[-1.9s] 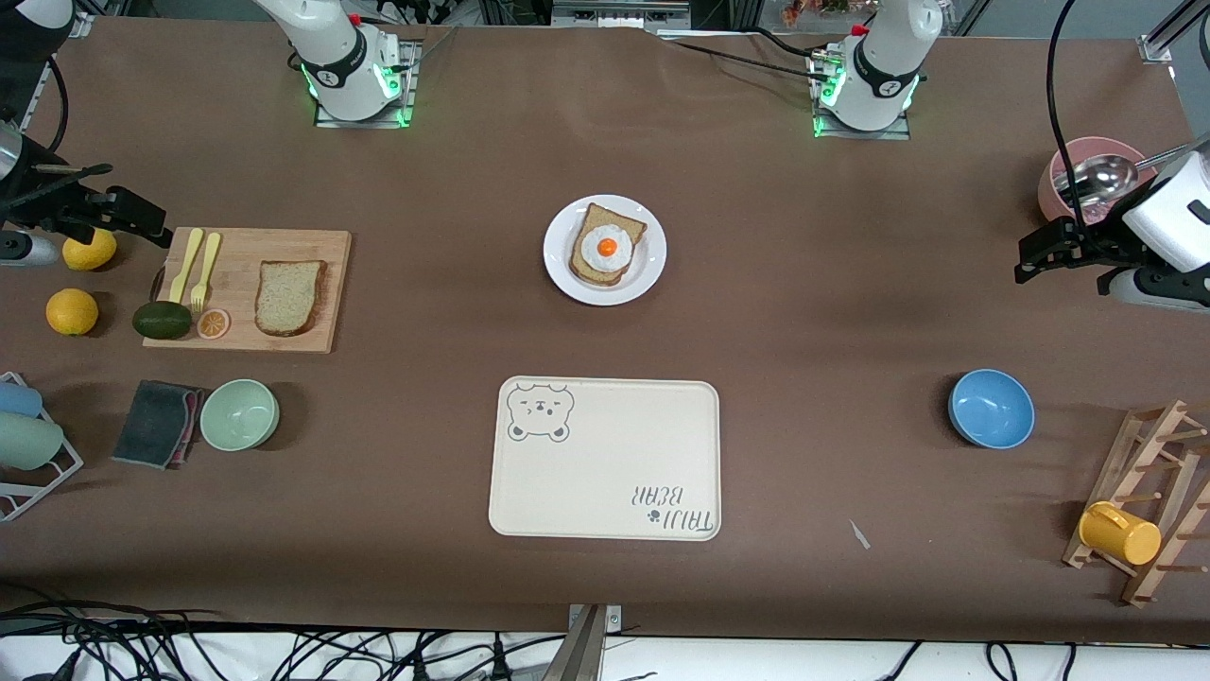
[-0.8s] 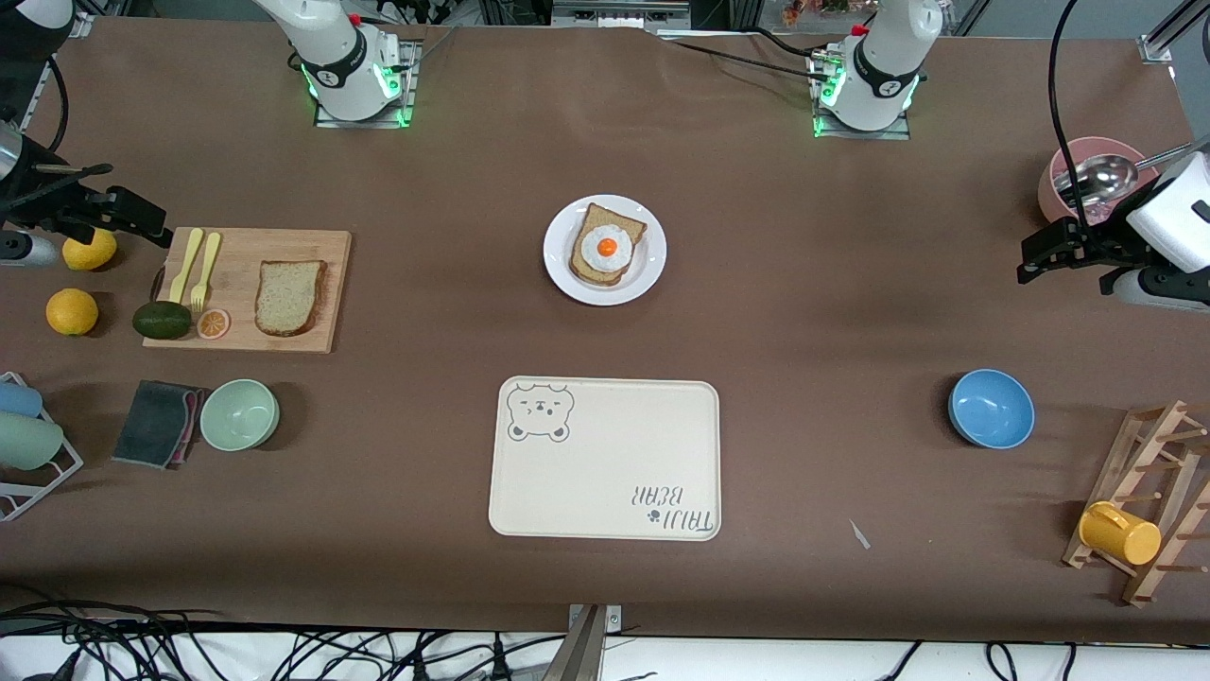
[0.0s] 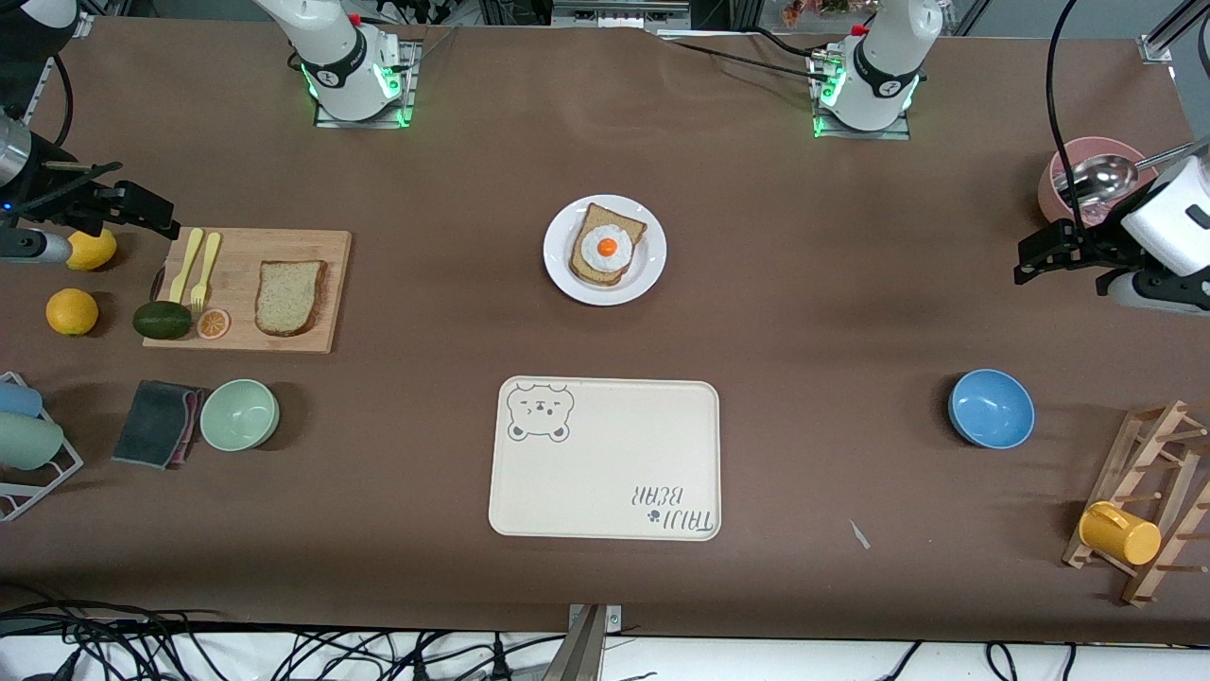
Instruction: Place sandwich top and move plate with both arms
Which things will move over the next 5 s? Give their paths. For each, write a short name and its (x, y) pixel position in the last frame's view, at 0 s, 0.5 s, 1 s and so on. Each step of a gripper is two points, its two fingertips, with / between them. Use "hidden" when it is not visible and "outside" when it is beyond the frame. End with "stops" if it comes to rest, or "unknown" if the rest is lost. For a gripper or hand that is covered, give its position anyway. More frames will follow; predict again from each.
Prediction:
robot's left gripper: (1018, 276)/(1094, 287) (989, 293)/(1059, 304) (917, 313)/(970, 323) (867, 336)/(915, 344) (860, 334)/(908, 344) (838, 326)/(877, 336) (817, 308)/(847, 324) (802, 305)/(827, 318) (767, 296)/(791, 309) (738, 282)/(759, 296) (717, 270)/(735, 288)
robot's right gripper: (103, 230)/(174, 233) (116, 245)/(185, 247) (119, 248)/(188, 250) (175, 283)/(236, 285) (229, 298)/(284, 307) (271, 311)/(319, 321) (288, 312)/(317, 319) (293, 317)/(306, 320) (297, 319)/(298, 319) (291, 316)/(314, 322) (293, 316)/(313, 321)

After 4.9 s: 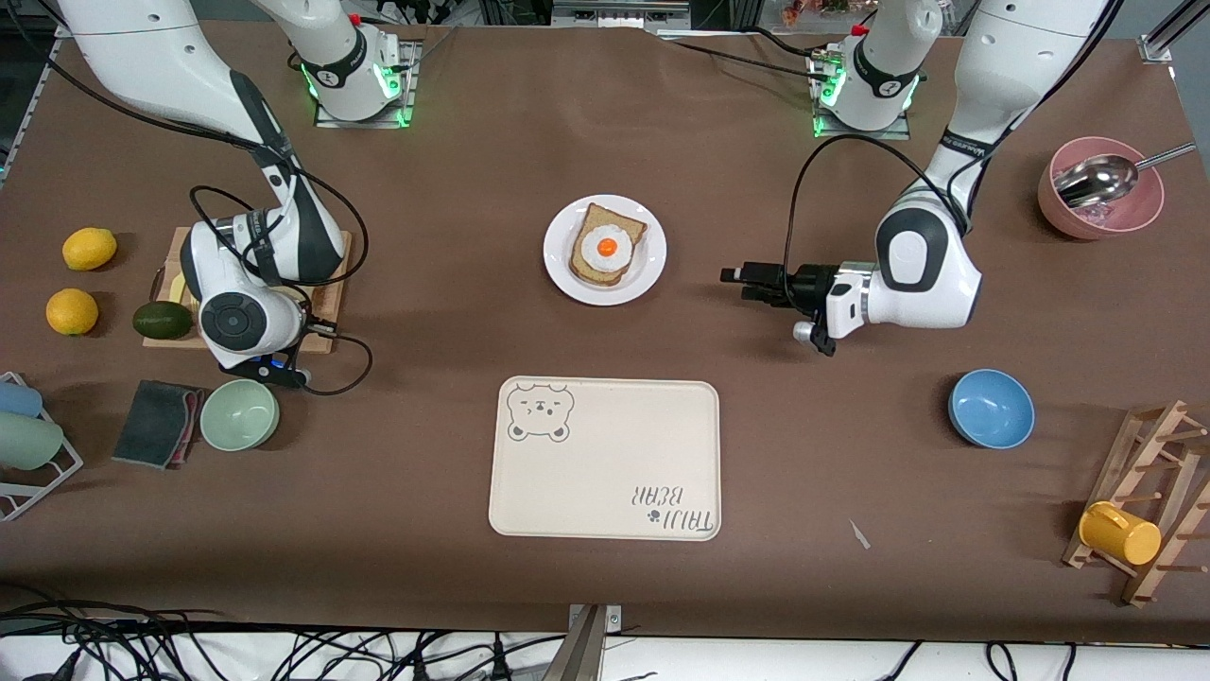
plain bread slice: (289, 297) (289, 297) (289, 297) hidden hidden (421, 257) (532, 234) (587, 233) stops
robot's left gripper: (720, 275)/(739, 292) (700, 260)/(716, 279) (687, 256)/(701, 276) (675, 252)/(692, 272) (665, 251)/(682, 272) (650, 244)/(669, 265) (651, 247)/(666, 264) (652, 249)/(664, 262) (652, 251)/(662, 261) stops
robot's right gripper: (292, 317)/(314, 322) (294, 313)/(313, 317) (299, 314)/(305, 316) (296, 316)/(301, 317) (311, 312)/(316, 313) (429, 285)/(434, 287) (546, 251)/(550, 253) (600, 249)/(604, 251) (602, 252)/(615, 260) (551, 265)/(597, 288) (425, 293)/(479, 313)

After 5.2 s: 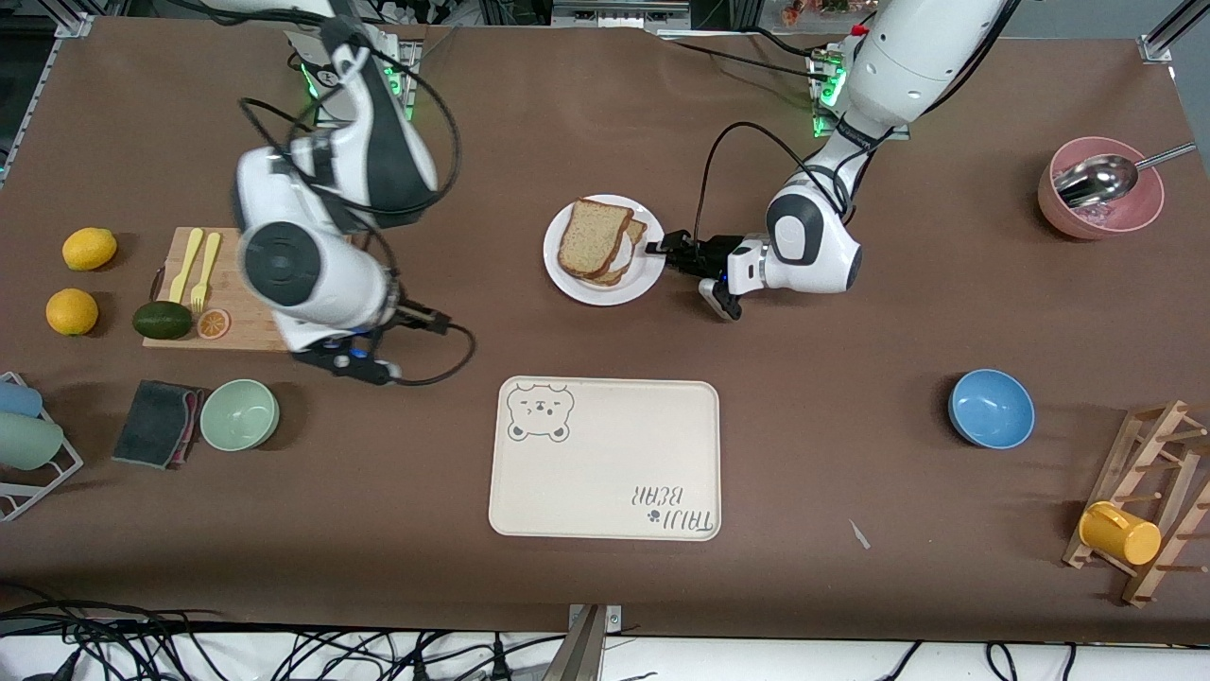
plain bread slice: (594, 238) (594, 238) (594, 238) (594, 240) (599, 254) (608, 285) (615, 340) (616, 404) (601, 431) (586, 451) (586, 456)
white plate: (605, 250) (605, 250) (605, 250) (605, 251) (610, 265) (621, 295) (631, 348) (633, 410) (619, 436) (605, 454) (605, 458)
bread slice with fried egg: (607, 244) (607, 244) (607, 244) (607, 245) (612, 261) (622, 291) (630, 344) (631, 404) (617, 431) (603, 451) (605, 454)
robot's left gripper: (645, 248)/(652, 256) (646, 249)/(651, 255) (648, 252)/(649, 254) (648, 254)/(649, 255) (651, 264)/(652, 265) (670, 283)/(671, 284) (688, 343)/(688, 343) (683, 396)/(684, 396) (668, 421)/(669, 421) (651, 433)/(652, 433) (651, 437)/(652, 437)
robot's right gripper: (377, 304)/(434, 323) (248, 313)/(310, 328) (205, 287)/(271, 296) stops

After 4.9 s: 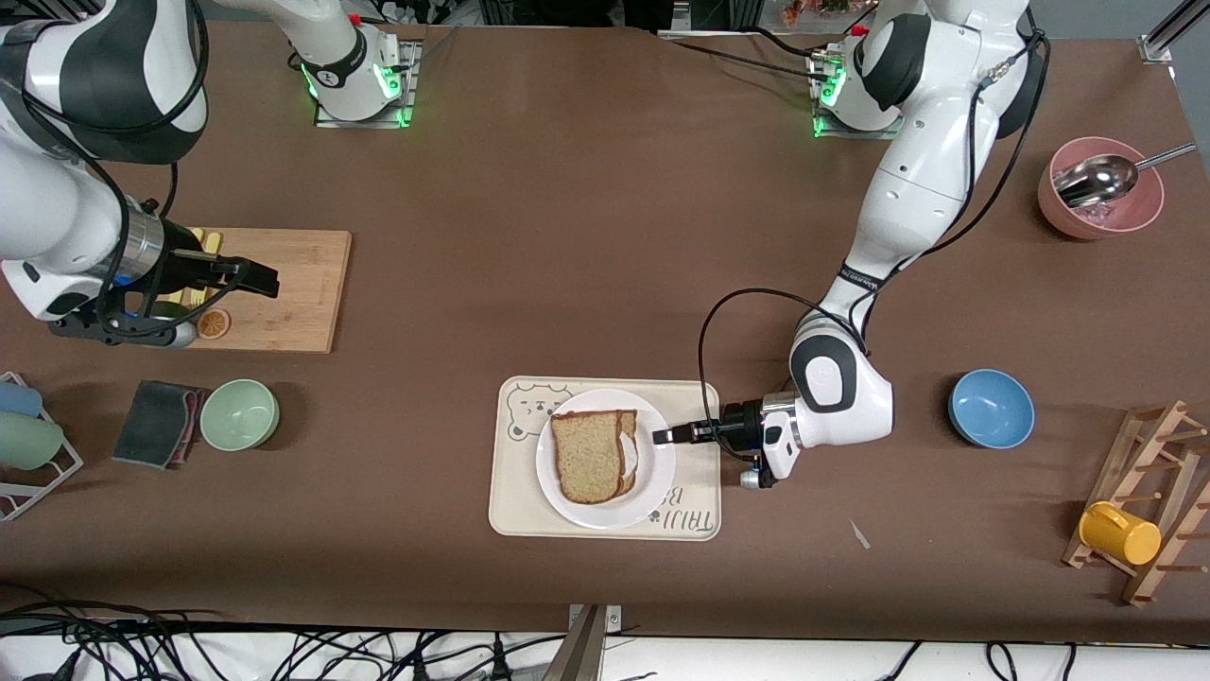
robot's left gripper: (651, 437)/(652, 437) (651, 437)/(652, 437) (651, 441)/(657, 440) (671, 448)/(685, 445) (680, 435)/(695, 433) (724, 397)/(738, 398) (826, 362)/(868, 361) (931, 300)/(987, 304) (1013, 279)/(1078, 282) (1075, 255)/(1152, 259) (1061, 233)/(1143, 239)
robot's right gripper: (206, 282)/(272, 289) (206, 282)/(272, 289) (206, 282)/(272, 289) (206, 282)/(272, 289) (206, 281)/(272, 289) (206, 281)/(272, 288) (207, 281)/(273, 288) (200, 277)/(266, 284) (124, 266)/(196, 272) (119, 247)/(193, 252) (109, 236)/(180, 242)

